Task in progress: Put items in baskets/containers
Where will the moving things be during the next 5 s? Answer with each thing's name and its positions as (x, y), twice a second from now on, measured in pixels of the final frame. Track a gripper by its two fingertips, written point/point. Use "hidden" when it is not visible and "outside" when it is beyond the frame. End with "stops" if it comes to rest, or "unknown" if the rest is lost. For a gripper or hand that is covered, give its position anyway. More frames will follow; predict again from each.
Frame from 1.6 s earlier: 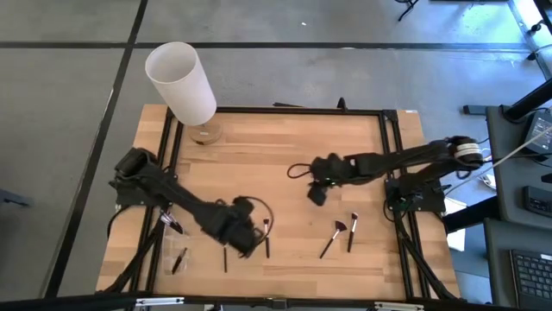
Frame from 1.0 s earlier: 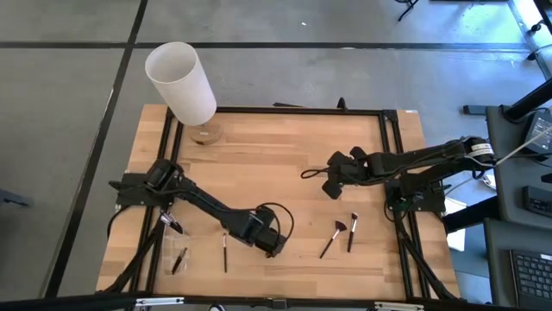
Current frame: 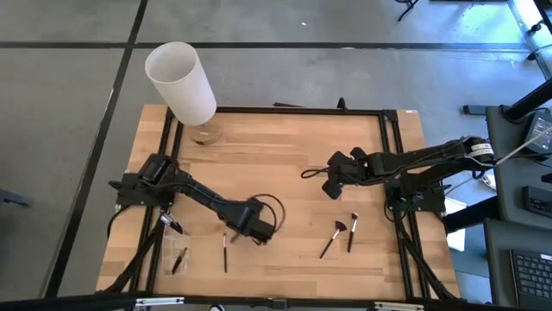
small makeup brush: (244, 228) (228, 219) (216, 213) (220, 214) (220, 214) hidden (218, 215) (209, 219) (197, 224) (185, 230) (181, 234)
robot's left gripper: (247, 222)/(249, 224) (207, 216)/(209, 218) (215, 210)/(218, 214) (229, 208)/(232, 216) (230, 208)/(231, 215) (223, 207)/(225, 216) (225, 210)/(225, 213) (219, 202)/(221, 205) (195, 216)/(197, 218) (191, 225)/(194, 229) (185, 224)/(188, 227)

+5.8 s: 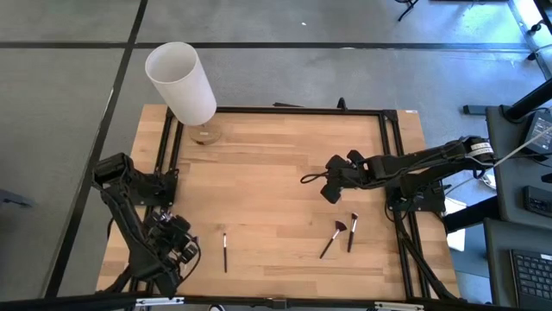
small makeup brush: (179, 239) (180, 238) (182, 237) (183, 237) (183, 237) hidden hidden hidden (205, 237) stops
robot's left gripper: (176, 224)/(183, 230) (187, 218)/(193, 227) (194, 223)/(197, 233) (192, 228)/(194, 238) (192, 231)/(193, 243) (192, 233)/(193, 244) (192, 233)/(193, 239) (196, 226)/(197, 230) (190, 213)/(191, 215) (203, 217)/(211, 221) (203, 218)/(213, 221)

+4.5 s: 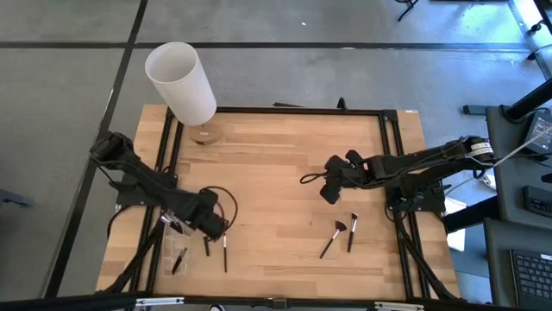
robot's left gripper: (203, 217)/(211, 221) (203, 218)/(213, 221) (203, 223)/(209, 225) (204, 225)/(211, 227) (201, 234)/(211, 236) (202, 234)/(208, 236) (208, 221)/(211, 222) (203, 212)/(206, 215) (181, 224)/(184, 226) (181, 233)/(184, 236) (179, 230)/(185, 236)

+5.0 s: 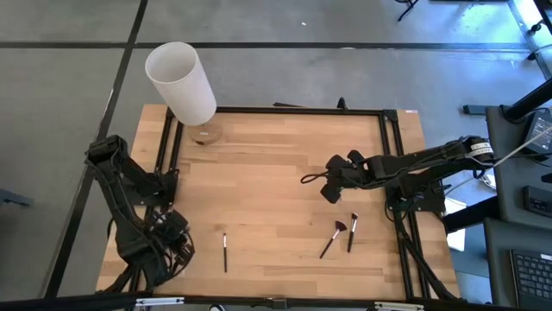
angled makeup brush: (352, 232) (352, 232) (352, 232) (352, 232) (352, 232) (351, 236) (347, 247) (344, 249) (330, 249) stops
robot's left gripper: (179, 230)/(185, 236) (186, 217)/(196, 225) (264, 203)/(271, 213) (312, 213)/(316, 223) (291, 173)/(298, 184) (246, 151)/(255, 159) (240, 149)/(250, 157) (240, 164)/(249, 173) stops
robot's right gripper: (327, 178)/(332, 171) (327, 178)/(332, 171) (337, 177)/(341, 169) (359, 186)/(366, 181) (350, 216)/(357, 212) (355, 219)/(362, 217) (349, 232)/(356, 230) (341, 241)/(347, 239) (344, 253)/(351, 251) (340, 250)/(346, 246) (345, 248)/(344, 240)

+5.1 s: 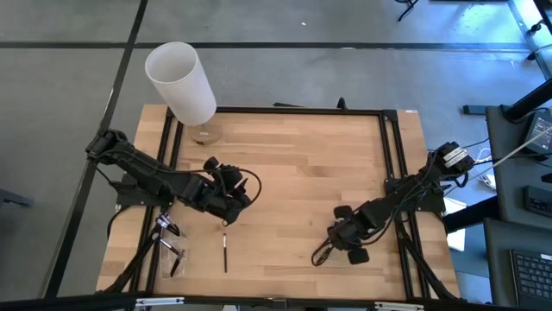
angled makeup brush: (331, 249) (329, 248) (327, 247) (323, 245) (322, 244) (322, 244) (322, 244) (321, 241) (317, 226) (301, 203) (267, 188)
fan makeup brush: (329, 239) (328, 238) (328, 236) (328, 236) (328, 236) (328, 236) (328, 237) (326, 238) (323, 230) stops
robot's left gripper: (239, 168)/(247, 178) (239, 172)/(247, 182) (239, 171)/(247, 181) (239, 171)/(247, 181) (250, 186)/(254, 197) (305, 225)/(304, 238) (328, 238)/(326, 250) (321, 240)/(320, 246) (318, 228)/(318, 232) (302, 198)/(303, 201) (261, 188)/(264, 191)
robot's right gripper: (345, 246)/(342, 238) (339, 247)/(335, 240) (337, 246)/(335, 241) (327, 244)/(328, 240) (304, 220)/(304, 220) (322, 178)/(322, 177) (337, 163)/(338, 162) (341, 157)/(342, 157) (341, 157)/(342, 157) (340, 159)/(340, 158) (312, 182)/(311, 176)

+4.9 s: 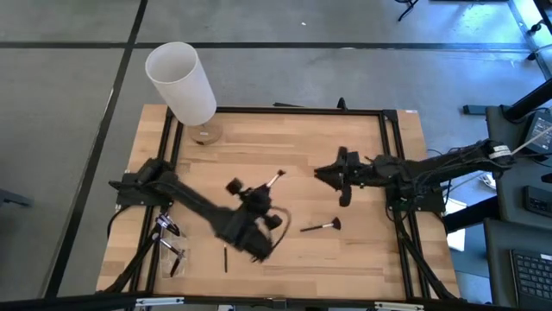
angled makeup brush: (269, 184) (259, 202) (256, 210) (258, 210) (260, 210) (260, 210) (255, 208) (239, 214) (223, 224) (227, 232) (240, 229)
robot's left gripper: (267, 184)/(270, 187) (255, 202)/(258, 205) (252, 210)/(254, 213) (255, 207)/(258, 210) (257, 209)/(260, 212) (258, 209)/(261, 212) (242, 220)/(246, 227) (228, 198)/(233, 208) (222, 186)/(225, 194) (220, 221)/(222, 229) (219, 231)/(222, 241)
robot's right gripper: (314, 177)/(314, 173) (281, 197)/(278, 185) (262, 210)/(258, 200) (262, 212)/(259, 205) (261, 210)/(259, 204) (261, 210)/(260, 207) (258, 199)/(258, 196) (235, 218)/(235, 214) (205, 231)/(205, 227) (219, 237)/(218, 233) (248, 247)/(247, 244)

